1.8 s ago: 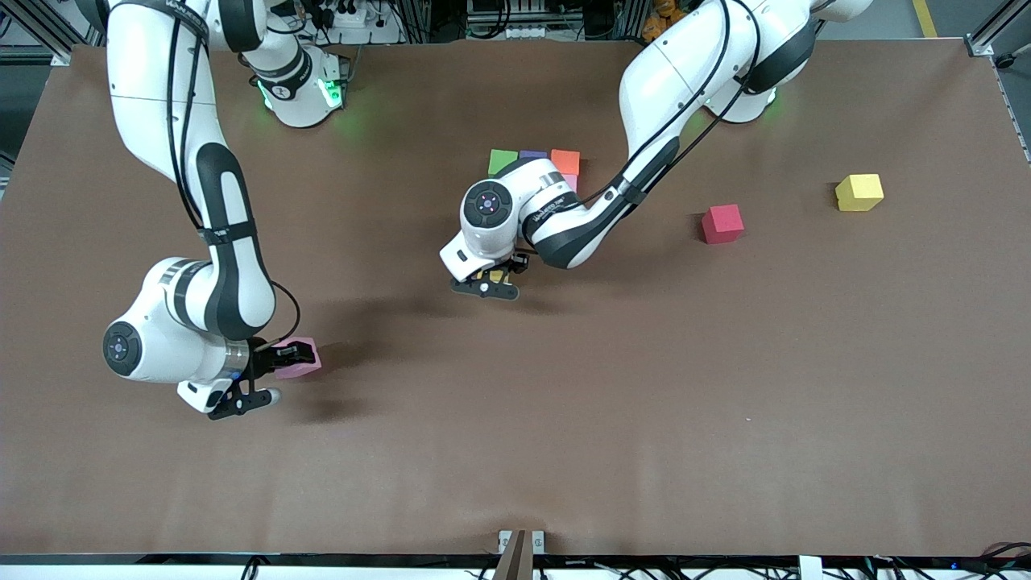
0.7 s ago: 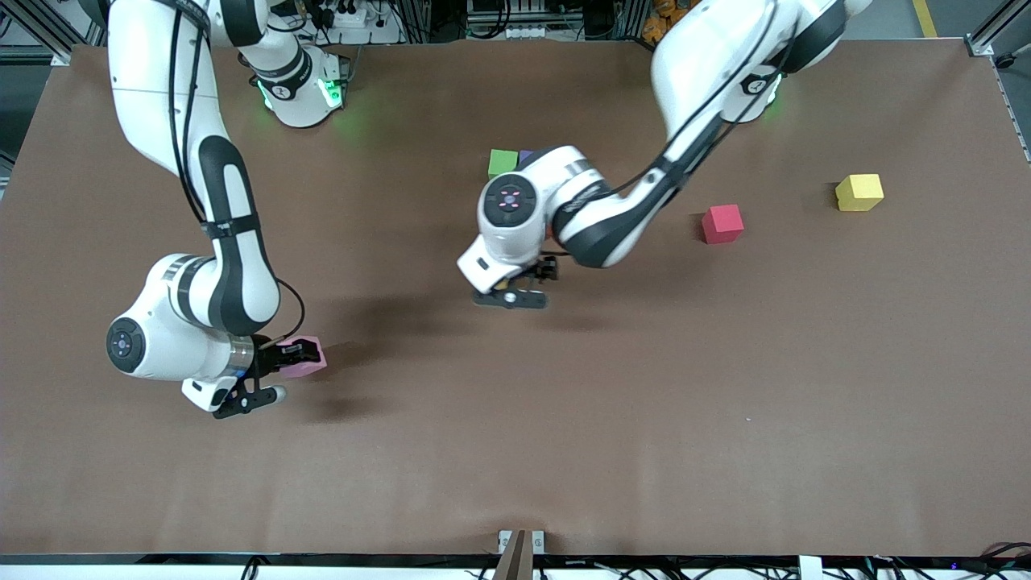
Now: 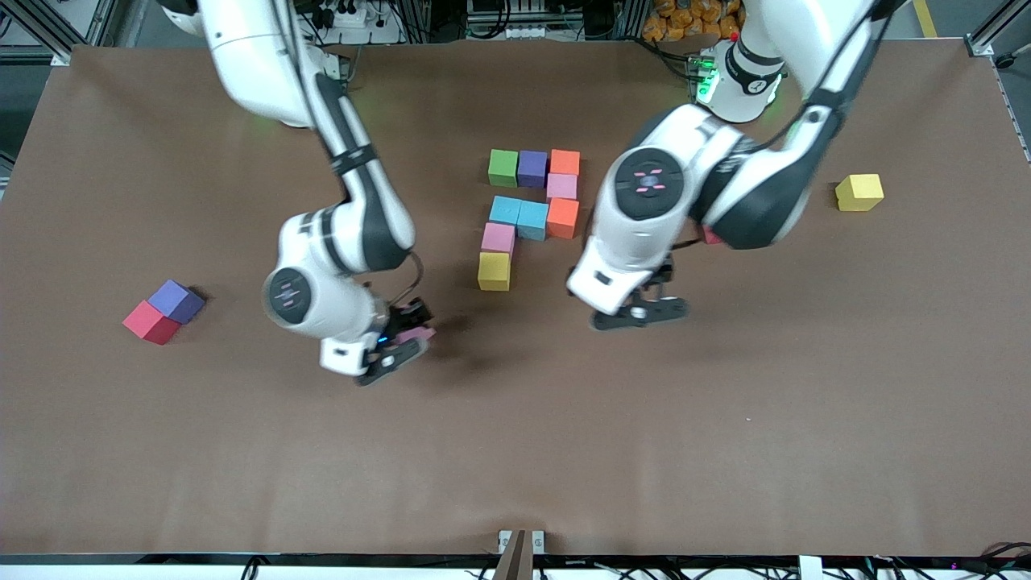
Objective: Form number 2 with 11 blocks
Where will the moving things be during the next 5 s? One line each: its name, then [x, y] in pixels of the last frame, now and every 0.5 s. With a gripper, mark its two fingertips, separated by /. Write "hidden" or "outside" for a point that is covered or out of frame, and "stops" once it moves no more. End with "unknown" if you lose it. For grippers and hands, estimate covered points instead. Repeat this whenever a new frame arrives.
pink block: [412, 337] [472, 304] hidden [540, 277] [535, 276] [529, 274] stops
red block: [722, 224] [722, 224] [722, 224] [722, 224] [722, 224] [722, 224] [722, 224] [722, 224] [722, 225] [722, 227] [730, 243]
robot's left gripper: [586, 294]/[639, 285] [684, 302]/[741, 289] [735, 277]/[793, 270] [767, 254]/[820, 251] [766, 234]/[814, 233] [741, 231]/[785, 231] [714, 225]/[755, 226] [708, 219]/[748, 219] [704, 220]/[743, 221] [707, 222]/[735, 222] [719, 237]/[743, 237]
robot's right gripper: [400, 341]/[423, 327] [470, 318]/[490, 298] [513, 310]/[526, 285] [541, 292]/[547, 267] [534, 288]/[540, 264] [531, 286]/[537, 262] [530, 282]/[536, 258] [531, 280]/[536, 257] [531, 281]/[535, 258] stops

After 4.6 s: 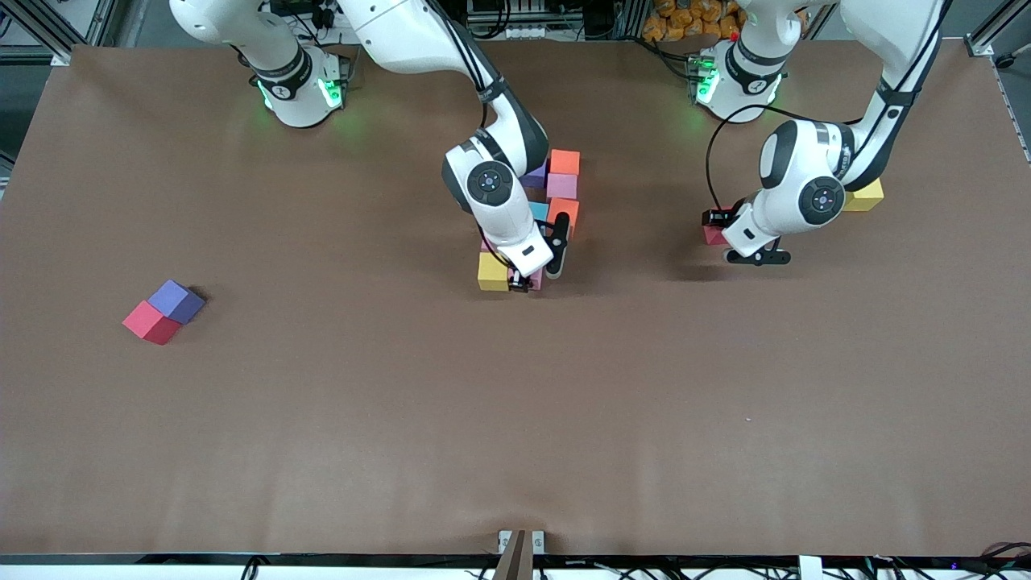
red block: [722, 227] [732, 246] [715, 257] [682, 265] [641, 278] [596, 273] [568, 271] stops
robot's left gripper: [708, 223]/[735, 223] [721, 241]/[746, 240] [701, 259]/[722, 250] [675, 273]/[692, 256] [633, 288]/[643, 267] [589, 284]/[593, 260] [564, 285]/[565, 260] stops
robot's right gripper: [529, 285]/[534, 262] [528, 291]/[534, 263] [527, 293]/[535, 256] [501, 290]/[512, 248] [386, 324]/[416, 284] [234, 359]/[278, 323] [162, 347]/[203, 314] [149, 337]/[196, 309] [79, 246]/[137, 238] [62, 232]/[127, 231] [71, 231]/[136, 231]

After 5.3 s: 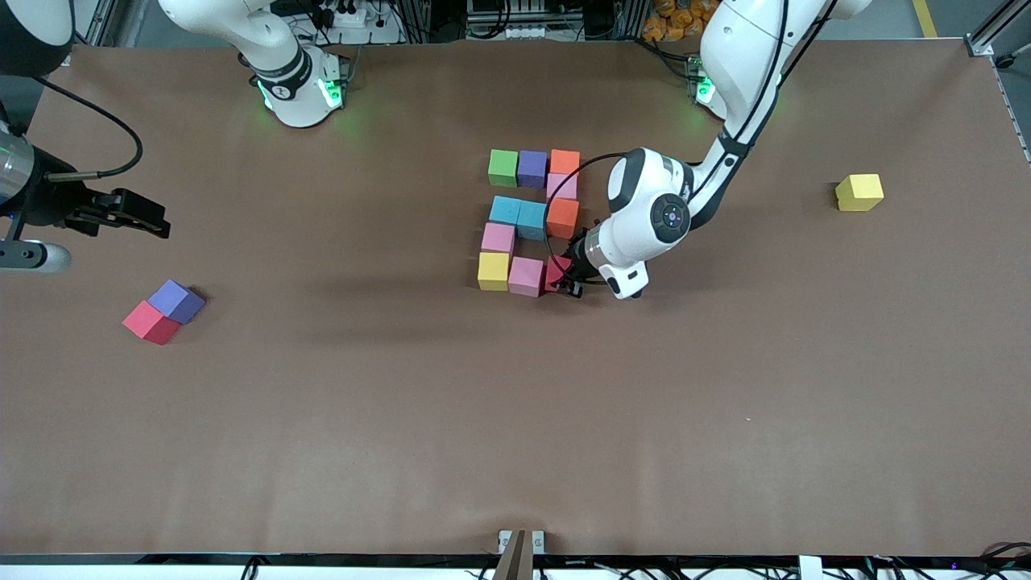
robot's left gripper: [555, 285]/[560, 263] [558, 291]/[563, 269] [553, 292]/[557, 270] [552, 292]/[556, 269] [554, 294]/[558, 271] [554, 294]/[557, 271] [551, 292]/[555, 270] [551, 293]/[554, 271] [551, 301]/[557, 263] [550, 304]/[556, 265] [545, 308]/[552, 268]
robot's right gripper: [100, 230]/[165, 231] [77, 243]/[140, 245] [71, 253]/[137, 254] [59, 260]/[125, 262] stops

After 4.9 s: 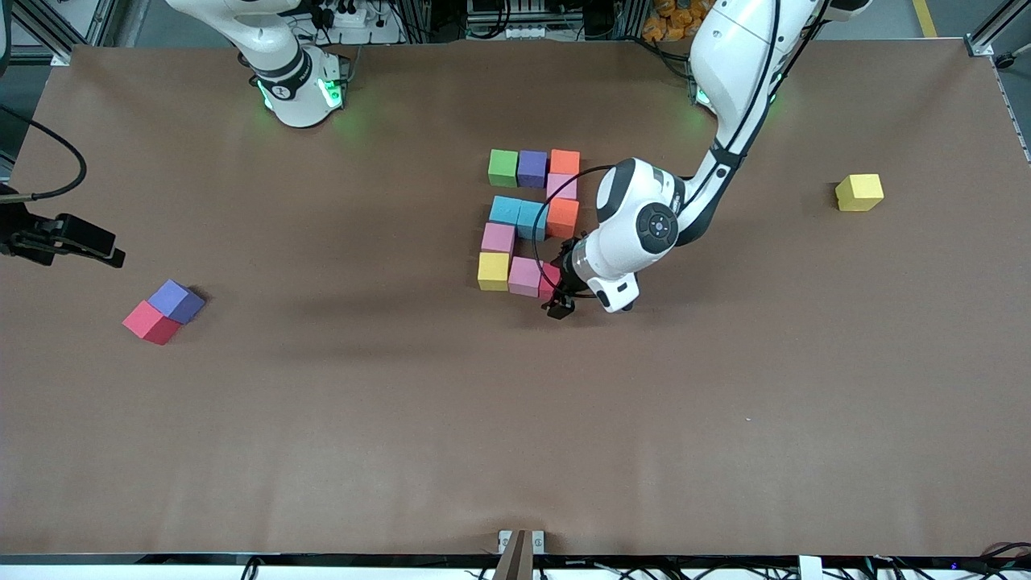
robot's left gripper: [545, 307]/[552, 267] [547, 311]/[559, 272] [596, 292]/[630, 262] [709, 257]/[761, 244] [797, 211]/[859, 209] [842, 200]/[912, 202] [845, 221]/[917, 222] [845, 234]/[915, 232] [828, 238]/[894, 236] stops

